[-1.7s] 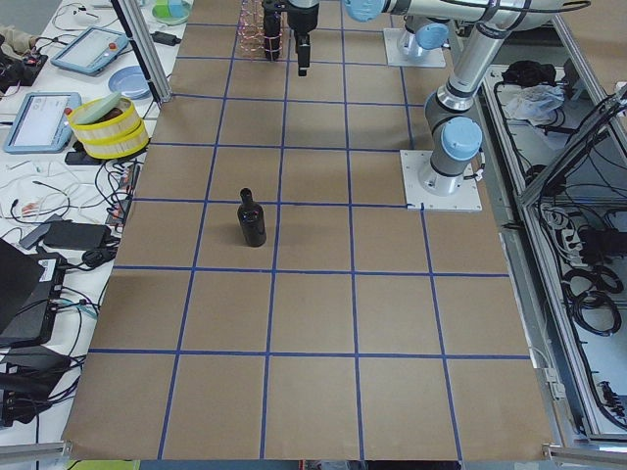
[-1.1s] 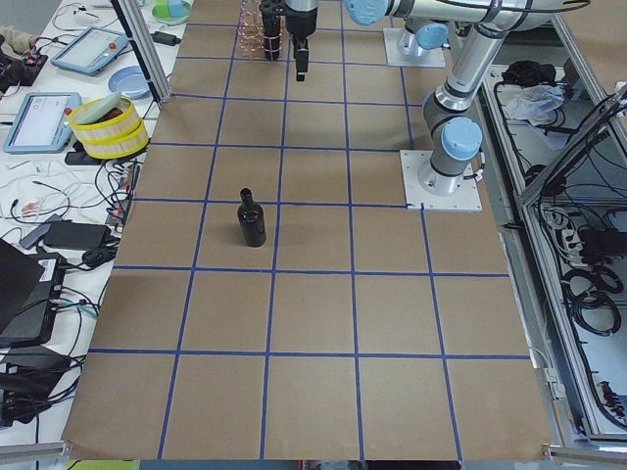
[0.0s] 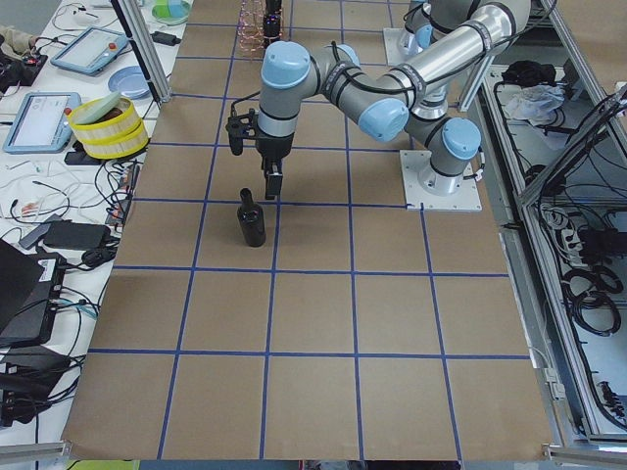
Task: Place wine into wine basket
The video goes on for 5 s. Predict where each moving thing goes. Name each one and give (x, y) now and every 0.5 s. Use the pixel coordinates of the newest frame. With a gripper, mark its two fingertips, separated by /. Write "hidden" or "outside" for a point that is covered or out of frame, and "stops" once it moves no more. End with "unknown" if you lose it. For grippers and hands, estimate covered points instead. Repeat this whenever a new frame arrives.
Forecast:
dark wine bottle: (251, 221) (251, 221) (251, 221) (251, 221) (251, 221) (251, 221) (251, 221) (251, 219) (252, 208) (260, 182) (279, 146)
robot's left gripper: (269, 198)/(266, 170) (259, 207)/(260, 178) (250, 205)/(253, 178) (246, 211)/(249, 184) (248, 213)/(248, 188) (251, 211)/(251, 193) (252, 208)/(251, 198) (251, 207)/(251, 197) (252, 198)/(252, 189) (255, 174)/(255, 165) (274, 139)/(272, 131)

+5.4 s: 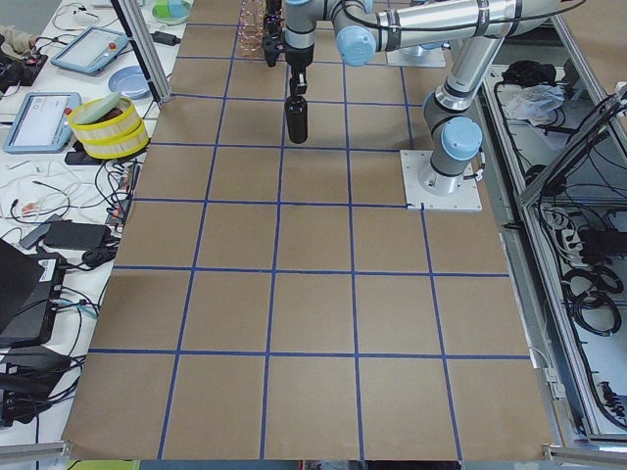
dark wine bottle: (296, 115) (320, 97) (334, 96) (336, 97) (334, 98) stops
robot's left gripper: (298, 100)/(296, 93) (323, 79)/(321, 72) (337, 78)/(334, 73) (341, 80)/(338, 75) (337, 80)/(334, 74) (337, 83)/(333, 77) (336, 83)/(333, 78) (334, 84)/(331, 79) (334, 84)/(330, 79) (334, 85)/(330, 78) (334, 83)/(327, 72)

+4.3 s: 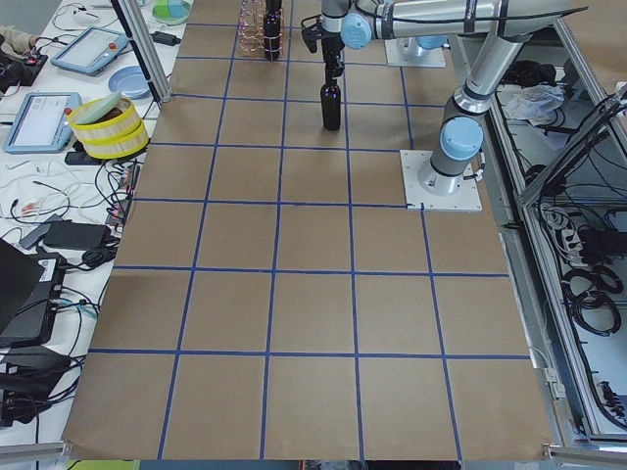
robot's left gripper: (333, 84)/(330, 79) (335, 85)/(330, 77) (324, 76)/(315, 60) (294, 80)/(288, 60) (290, 75)/(286, 53) (290, 72)/(289, 51) (290, 73)/(290, 53) (291, 74)/(291, 54) (292, 77)/(291, 57) stops
robot's right gripper: outside outside outside outside outside (321, 5)/outside (324, 23)/(326, 8) (327, 46)/(330, 31) (323, 60)/(327, 45) (324, 73)/(327, 57) (328, 80)/(328, 63)

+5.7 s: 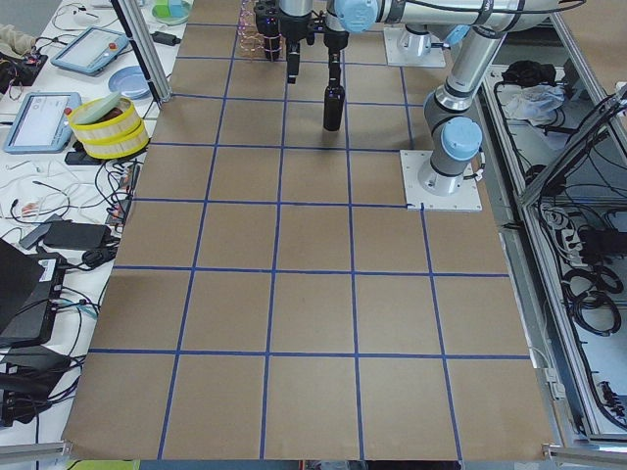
dark wine bottle: (334, 103) (334, 103) (334, 103) (330, 95) (325, 83) (320, 72) hidden hidden hidden hidden hidden
robot's left gripper: (292, 83)/(290, 62) (292, 83)/(290, 63) (293, 88)/(291, 68) (294, 93)/(291, 72) (295, 93)/(291, 73) (295, 93)/(291, 72) (295, 90)/(292, 69) (297, 78)/(293, 56) (303, 59)/(298, 39) (307, 52)/(302, 32) (308, 52)/(303, 31)
robot's right gripper: (331, 83)/(331, 67) (334, 83)/(334, 69) (335, 82)/(335, 73) (335, 81)/(335, 75) (333, 74)/(333, 68) (324, 49)/(324, 43) (314, 13)/(315, 8) outside outside outside outside

